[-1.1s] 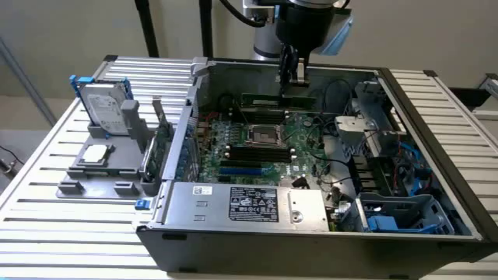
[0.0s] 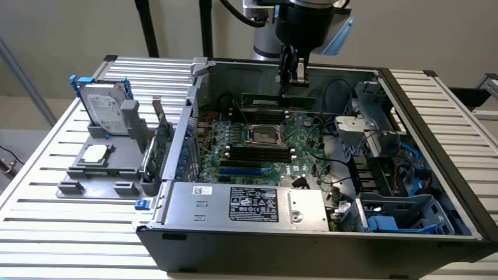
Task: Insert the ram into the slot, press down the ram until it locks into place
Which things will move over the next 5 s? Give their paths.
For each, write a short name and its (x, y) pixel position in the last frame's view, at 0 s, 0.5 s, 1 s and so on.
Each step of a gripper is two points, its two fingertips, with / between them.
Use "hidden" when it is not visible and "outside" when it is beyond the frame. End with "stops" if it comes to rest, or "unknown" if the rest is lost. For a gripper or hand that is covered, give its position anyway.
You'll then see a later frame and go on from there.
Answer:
green RAM stick: (278, 102) (275, 105) (272, 108) (269, 111) (266, 114) (266, 117) (265, 120) (265, 124) (264, 127) (263, 130) (263, 134)
black robot gripper: (284, 100)/(285, 97) (281, 103)/(282, 100) (278, 107)/(279, 103) (275, 110)/(276, 107) (272, 113)/(273, 110) (272, 116)/(273, 113) (271, 120)/(272, 117) (271, 123)/(272, 120) (270, 126)/(271, 123) (270, 129)/(270, 126) (269, 133)/(270, 130)

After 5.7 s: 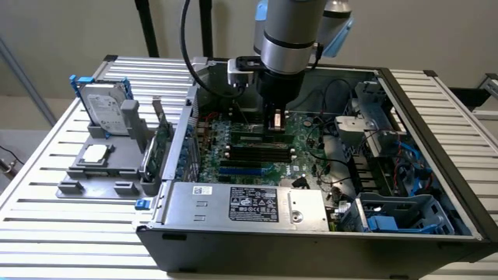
green RAM stick: (262, 138) (262, 142) (262, 144) (262, 146) (262, 147) (262, 148) stops
black robot gripper: (268, 138)/(269, 135) (268, 141)/(269, 138) (268, 143)/(269, 140) (268, 145)/(269, 142) (268, 146)/(269, 143) (268, 147)/(269, 144) stops

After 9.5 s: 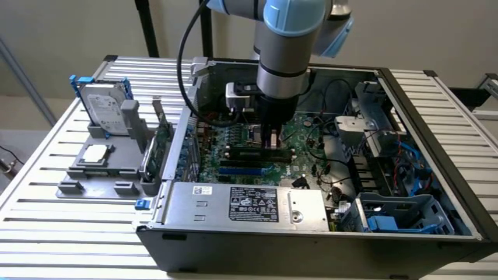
black robot gripper: (266, 154)/(267, 151) (266, 154)/(267, 149) (266, 154)/(267, 147) (266, 154)/(268, 145) (266, 150)/(268, 141) (265, 147)/(266, 141) (265, 146)/(265, 142) (265, 145)/(265, 142) (264, 147)/(265, 144) stops

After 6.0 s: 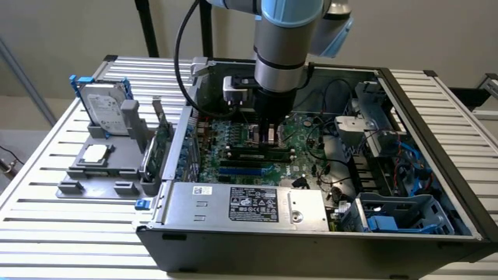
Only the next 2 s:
black robot gripper: (263, 152)/(264, 149) (264, 145)/(264, 142) stops

